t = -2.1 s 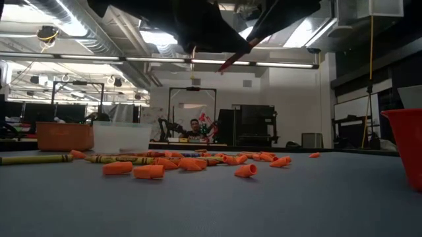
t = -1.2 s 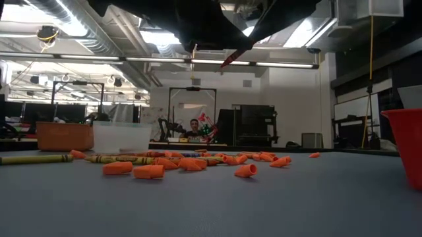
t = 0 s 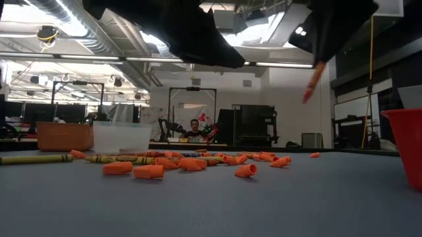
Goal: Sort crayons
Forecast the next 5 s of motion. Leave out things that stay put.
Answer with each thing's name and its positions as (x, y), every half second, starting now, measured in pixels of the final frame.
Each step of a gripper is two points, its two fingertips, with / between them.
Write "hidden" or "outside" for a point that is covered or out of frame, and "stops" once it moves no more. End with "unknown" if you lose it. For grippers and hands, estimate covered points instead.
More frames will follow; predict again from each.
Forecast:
red crayon: (141, 155) (141, 155) (141, 155) (141, 155) (141, 155) (141, 155) (141, 155) (138, 155) (136, 155) (134, 149) (155, 126)
yellow crayon: (120, 160) (120, 160) (120, 160) (120, 160) (120, 160) (120, 160) (117, 160) (99, 162) (82, 164) (54, 168) (37, 169)
orange crayon: (135, 159) (135, 159) (135, 159) (135, 159) (135, 159) (135, 159) (134, 159) (128, 159) (123, 160) (94, 163) (67, 167)
robot's left gripper: (240, 66)/(244, 64) (240, 67)/(243, 65) (240, 67)/(243, 65) (239, 68)/(243, 65) (224, 92)/(227, 92) (169, 138)/(168, 140) (166, 143)/(163, 144) (161, 159)/(158, 163) (159, 160)/(159, 161) (161, 157)/(161, 158) (180, 128)/(180, 128)
robot's right gripper: (324, 59)/(321, 62) outside outside outside outside outside outside outside outside outside/(419, 47) (411, 38)/(384, 50)

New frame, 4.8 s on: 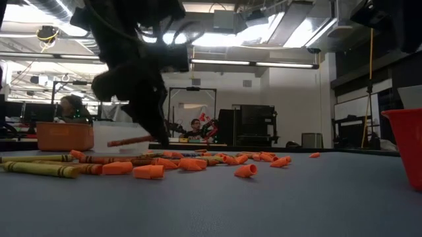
red crayon: (134, 140) (185, 105) (236, 42) (238, 33) (239, 18) (241, 11) (246, 13) (253, 18) (256, 21) hidden hidden
robot's left gripper: (167, 143)/(167, 143) (219, 93)/(219, 93) (261, 16)/(261, 15) outside outside outside outside outside (262, 2)/outside (256, 28)/(259, 20) (251, 41)/(253, 35)
robot's right gripper: outside/(413, 48) (349, 41)/(337, 45) (301, 41)/(297, 45) (260, 25)/(259, 30) (246, 6)/(245, 13) (246, 6)/(245, 12) (245, 8)/(245, 11) (249, 14)/(249, 16) (277, 36)/(276, 38) (361, 39)/(357, 43) outside

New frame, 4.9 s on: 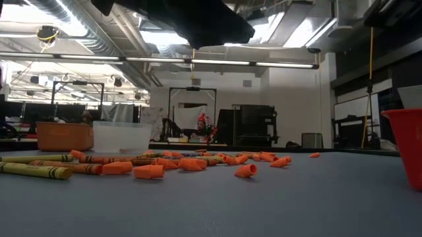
yellow crayon: (33, 170) (33, 170) (33, 170) (33, 170) (33, 169) (34, 164) (34, 159) (51, 123) (82, 87) (93, 74) (90, 78)
robot's left gripper: (251, 40)/(254, 33) (223, 85)/(222, 81) (160, 123)/(150, 118) (84, 132)/(54, 126) (61, 179)/(26, 183) (63, 184)/(45, 187) (54, 183)/(53, 183) (93, 113)/(92, 113) (118, 76)/(117, 76) (109, 74)/(109, 74) (99, 81)/(99, 81)
robot's right gripper: outside outside outside outside outside outside/(421, 29) (377, 31)/(358, 46) (315, 57)/(307, 64) (283, 66)/(278, 70) (265, 65)/(262, 69) (265, 65)/(262, 69)

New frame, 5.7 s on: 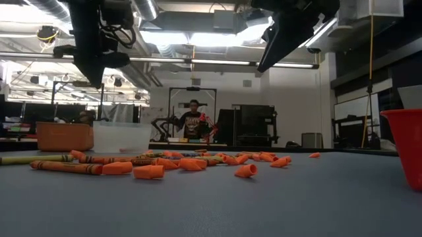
yellow crayon: (86, 84) (78, 104) (71, 123) hidden hidden hidden hidden hidden hidden hidden hidden
yellow crayon: (212, 159) (212, 159) (212, 159) (212, 159) (212, 159) (212, 159) (212, 159) (212, 159) (200, 149) (187, 138) (176, 127)
translucent white tub: (122, 137) (122, 137) (122, 137) (128, 137) (133, 138) stops
robot's left gripper: (97, 87)/(97, 87) (97, 103)/(98, 104) (72, 124)/(73, 124) (74, 131)/(77, 133) (75, 130)/(82, 134) (80, 128)/(85, 131) (98, 109)/(104, 110) (124, 98)/(129, 96) (136, 86)/(141, 83) (132, 100)/(133, 98) (143, 106)/(143, 105)
robot's right gripper: (266, 65)/(262, 69) (266, 65)/(262, 69) (266, 65)/(262, 69) (258, 66)/(255, 70) (243, 97)/(240, 97) (237, 111)/(236, 110) (231, 142)/(227, 141) (234, 160)/(230, 159) (232, 160)/(232, 160) (227, 156)/(226, 156) (195, 128)/(195, 128)

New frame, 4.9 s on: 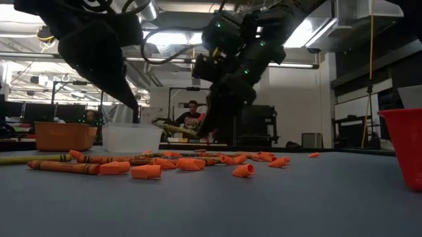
yellow crayon: (177, 130) (168, 118) (160, 107) (152, 97) (150, 95) (151, 93) (151, 94) (146, 95) (111, 100) (80, 107) (75, 107)
robot's left gripper: (138, 109)/(137, 108) (150, 100)/(150, 98) (145, 95)/(145, 93) (159, 87)/(159, 85) (152, 94)/(151, 92) (150, 95)/(149, 94) (149, 95)/(149, 95) (144, 97)/(144, 97) (107, 99)/(107, 99) (69, 101)/(70, 102) (68, 102)/(68, 102)
robot's right gripper: (200, 133)/(200, 133) (179, 112)/(179, 113) (176, 109)/(176, 109) (175, 104)/(175, 105) (174, 103)/(174, 104) (174, 100)/(174, 101) (174, 101)/(174, 102) (179, 109)/(180, 113) (206, 134)/(207, 136) stops

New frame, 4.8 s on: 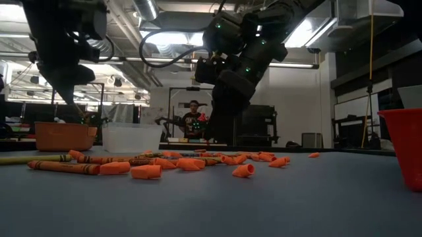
red-orange crayon: (248, 154) (248, 154) (248, 154) (248, 154) (248, 154) (248, 154) (242, 149) (210, 123) (179, 97) (165, 98) (158, 99)
robot's left gripper: (68, 101)/(69, 102) (68, 101)/(69, 102) (67, 100)/(72, 104) (69, 100)/(75, 104) (69, 100)/(75, 104) (71, 100)/(76, 104) stops
robot's right gripper: (206, 134)/(207, 136) (206, 134)/(207, 136) (206, 135)/(207, 136) (220, 141)/(226, 140) (232, 148)/(238, 147) (235, 157)/(242, 155) (234, 155)/(235, 155) (218, 143)/(219, 143) (169, 84)/(170, 85) (152, 66)/(153, 66) (155, 97)/(156, 97)

